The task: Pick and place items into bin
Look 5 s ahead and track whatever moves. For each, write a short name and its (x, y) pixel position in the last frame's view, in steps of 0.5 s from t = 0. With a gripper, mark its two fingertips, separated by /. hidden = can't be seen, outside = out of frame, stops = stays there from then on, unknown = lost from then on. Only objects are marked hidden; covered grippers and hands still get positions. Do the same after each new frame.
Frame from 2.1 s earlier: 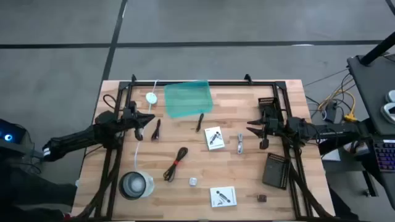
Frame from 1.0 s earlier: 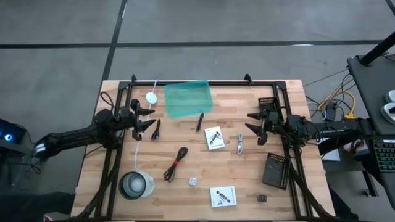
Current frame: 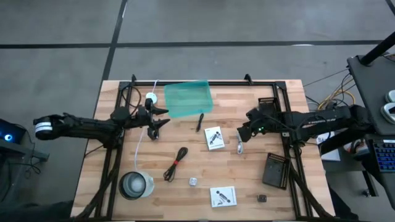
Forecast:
white bundled cable: (240, 144) (240, 144) (240, 144) (240, 144) (232, 139) (223, 133) (213, 120) (210, 117) stops
robot's left gripper: (169, 111)/(170, 119) (171, 110)/(172, 119) (171, 110)/(172, 118) (171, 111)/(172, 119) (171, 111)/(172, 119) (171, 111)/(172, 119) (175, 120)/(174, 129) (196, 117)/(194, 125) (211, 117)/(208, 125) (216, 114)/(213, 122) (216, 115)/(214, 119)
robot's right gripper: (237, 129)/(242, 125) (236, 138)/(242, 136) (236, 140)/(242, 138) (237, 141)/(243, 139) (239, 140)/(240, 140) (221, 128)/(221, 128) (209, 115)/(209, 115) (208, 114)/(209, 114) stops

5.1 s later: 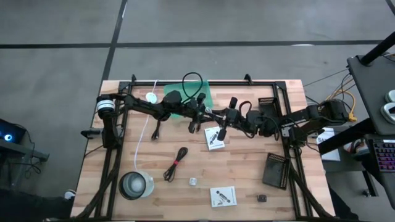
white bundled cable: (210, 113) (212, 113) (200, 104) (192, 94) hidden hidden hidden (183, 102) stops
robot's left gripper: (215, 116)/(215, 118) (214, 118)/(213, 119) (202, 107)/(202, 108) (191, 97)/(191, 98) (186, 98)/(186, 99) (177, 98)/(178, 98) (176, 97)/(178, 100) (179, 104)/(180, 108) (168, 116)/(170, 119) (157, 123)/(160, 127) (158, 125)/(160, 128)
robot's right gripper: (208, 113)/(208, 111) (208, 113)/(211, 107) (213, 113)/(216, 106) (212, 120)/(215, 114) (212, 125)/(214, 119) stops

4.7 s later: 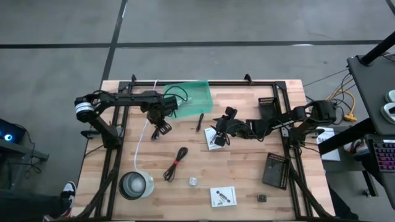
black bundled cable: (156, 130) (156, 130) (156, 130) (156, 129) (164, 133) (173, 116) (178, 106) hidden (179, 105) stops
robot's left gripper: (157, 125)/(160, 128) (158, 124)/(160, 128) (158, 125)/(161, 128) (160, 128)/(161, 129) (169, 133)/(169, 133) (190, 117)/(190, 117) (190, 106)/(190, 106) (185, 97)/(185, 98) (186, 92)/(187, 98) (185, 98)/(185, 105) (169, 101)/(170, 108)

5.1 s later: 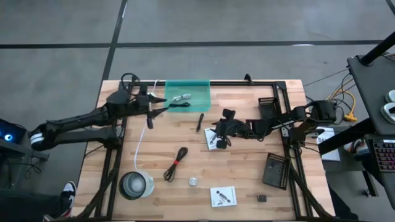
thin black bundled cable: (200, 122) (200, 122) hidden hidden hidden hidden hidden hidden hidden (190, 108) (190, 95)
robot's right gripper: (210, 128)/(211, 125) (204, 133)/(202, 125) (201, 131)/(198, 124) (202, 130)/(198, 123) (201, 130)/(196, 124) (198, 130)/(195, 124) (199, 130)/(197, 126) (199, 129)/(198, 127) (198, 127)/(198, 126) (183, 107)/(183, 106) (188, 94)/(188, 92)

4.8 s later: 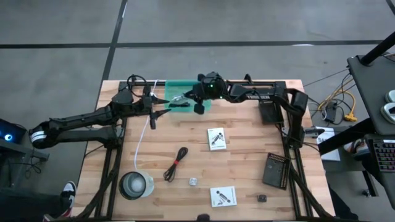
black cable with red tie: (175, 164) (175, 164) (175, 164) (175, 164) (175, 164) (175, 164) (175, 164) (175, 164) (175, 164) (177, 161) (186, 137)
robot's left gripper: (170, 102)/(171, 109) (170, 102)/(171, 109) (170, 102)/(171, 109) (173, 102)/(174, 109) (187, 112)/(186, 122) (184, 131)/(185, 139) (181, 145)/(185, 151) (179, 152)/(185, 157) (179, 154)/(184, 160) (183, 157)/(183, 157) (196, 137)/(196, 137)
robot's right gripper: (186, 96)/(186, 95) (188, 95)/(189, 90) (200, 111)/(201, 107) (215, 126)/(215, 123) stops

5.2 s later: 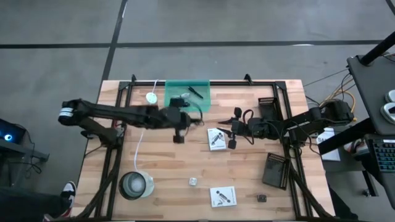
black cable with red tie: (190, 123) (190, 94) (191, 93) (193, 92) (201, 101) (201, 101) (201, 101) (200, 99) (197, 96) stops
robot's left gripper: (194, 120)/(194, 120) (191, 93)/(191, 93) (194, 90)/(194, 90) (194, 88)/(194, 91) (190, 79)/(192, 88) (192, 92)/(192, 102) (185, 92)/(185, 102) (182, 92)/(182, 102) (182, 92)/(182, 102) (181, 93)/(181, 103) (166, 99)/(167, 109)
robot's right gripper: (217, 127)/(217, 123) (217, 127)/(217, 123) (217, 126)/(217, 123) (217, 126)/(217, 123) (217, 126)/(217, 123) (217, 125)/(218, 123) (215, 111)/(215, 110) (212, 107)/(212, 107) (203, 100)/(203, 100) (208, 99)/(208, 99) (213, 103)/(213, 103)

